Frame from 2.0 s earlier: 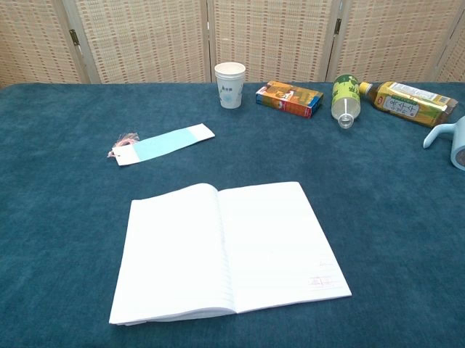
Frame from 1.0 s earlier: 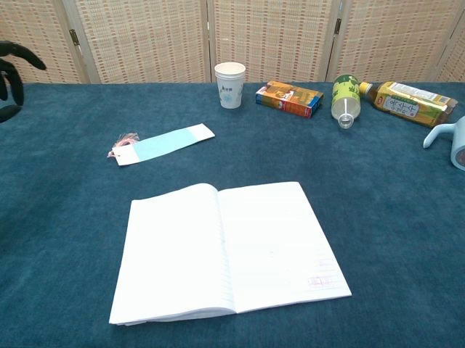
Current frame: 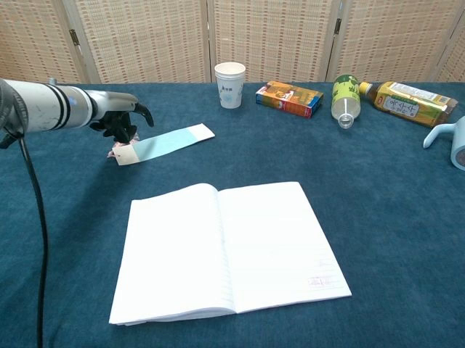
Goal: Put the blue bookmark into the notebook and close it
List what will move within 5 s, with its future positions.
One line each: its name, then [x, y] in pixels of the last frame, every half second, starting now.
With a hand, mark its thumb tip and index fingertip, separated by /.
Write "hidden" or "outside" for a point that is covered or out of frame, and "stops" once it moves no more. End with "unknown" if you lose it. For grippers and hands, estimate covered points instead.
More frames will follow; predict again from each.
blue bookmark with pink tassel: [164, 144] [164, 144] [164, 144] [167, 147] [172, 158] [172, 167] [172, 167] [172, 167] [172, 167] [172, 163] [171, 161]
left robot hand: [127, 141]/[152, 125] [130, 146]/[151, 132] [129, 148]/[148, 134] [135, 153]/[155, 138] [141, 159]/[166, 145] [141, 167]/[168, 151] [140, 178]/[166, 149] [137, 182]/[163, 154] [133, 183]/[158, 154] [134, 173]/[156, 145] [144, 173]/[164, 144]

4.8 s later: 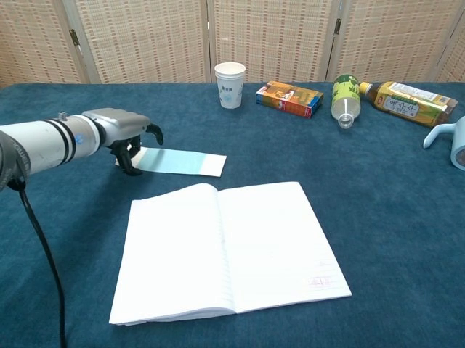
blue bookmark with pink tassel: [171, 161] [171, 161] [172, 162] [174, 164] [179, 155] [201, 152] [242, 175] [252, 208] [257, 234] [261, 242] [263, 241]
left robot hand: [140, 173]/[161, 144] [151, 173]/[168, 146] [155, 174]/[172, 149] [157, 176]/[175, 151] [162, 166]/[180, 141] [177, 162]/[202, 136] [206, 179]/[244, 153] [216, 203]/[259, 182] [221, 221]/[269, 205] [220, 228]/[283, 206] [192, 221]/[255, 194]

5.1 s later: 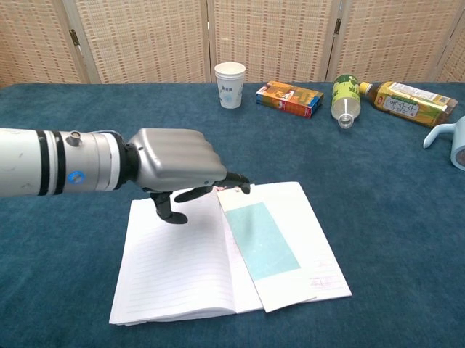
blue bookmark with pink tassel: [263, 241] [263, 241] [263, 241] [263, 241] [262, 242] [258, 243] [252, 242] stops
left robot hand: [185, 220]/[247, 192] [207, 254]/[272, 236] [240, 261]/[288, 257] [256, 264]/[302, 258] [261, 265]/[302, 259] [258, 267]/[294, 263] [250, 268]/[285, 264] [246, 258]/[282, 255] [220, 254]/[258, 251] [198, 270]/[238, 267] [200, 283]/[240, 279]

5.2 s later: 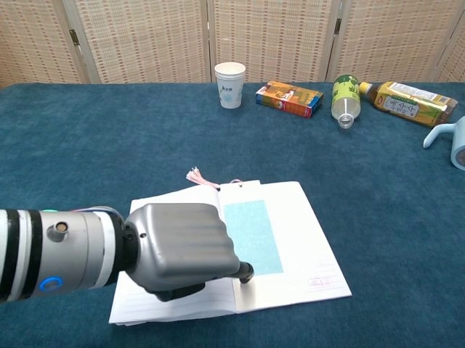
blue bookmark with pink tassel: [253, 239] [253, 241] [253, 241] [253, 241] [253, 241] [253, 241] [253, 241] [260, 236] [272, 228] [266, 231] [261, 233]
notebook with yellow and white cover: [227, 252] [227, 252] [227, 252] [227, 252] [227, 252] [227, 252] [227, 252] [234, 247] [249, 234] [254, 230] [268, 229]
left robot hand: [203, 286]/[243, 281] [200, 261]/[242, 255] [167, 211]/[223, 175] [99, 239]/[171, 175] [79, 289]/[158, 228] [98, 323]/[180, 265] [114, 317]/[190, 259] [131, 312]/[206, 254] [158, 281]/[196, 258] [174, 244]/[189, 246] [203, 228]/[230, 226]

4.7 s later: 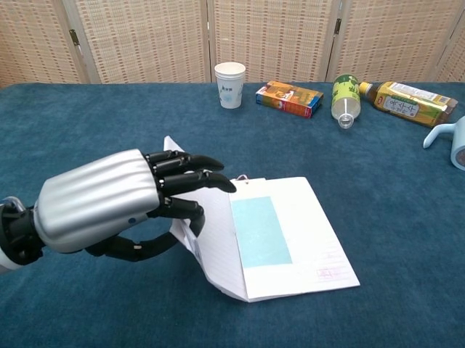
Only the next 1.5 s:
notebook with yellow and white cover: [255, 228] [277, 230] [286, 228] [288, 235]
left robot hand: [179, 234]/[195, 235] [219, 223]/[253, 220] [268, 210]/[352, 154] [185, 165]/[229, 95]

